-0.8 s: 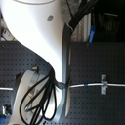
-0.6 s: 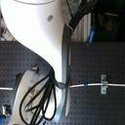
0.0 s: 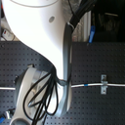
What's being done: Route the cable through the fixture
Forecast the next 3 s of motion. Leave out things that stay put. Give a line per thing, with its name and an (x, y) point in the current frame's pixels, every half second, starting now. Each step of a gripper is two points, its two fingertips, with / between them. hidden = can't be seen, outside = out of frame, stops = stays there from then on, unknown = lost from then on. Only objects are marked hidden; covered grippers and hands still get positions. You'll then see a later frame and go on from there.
white cable: (62, 91) (62, 92) (62, 93) (61, 94) (61, 94) (61, 93) (61, 91)
robot gripper: (47, 98)/(50, 95) (47, 99)/(50, 96) (45, 98)/(48, 95) (40, 96)/(43, 93) (36, 95)/(39, 92) (33, 95)/(35, 92) (30, 94)/(33, 92)

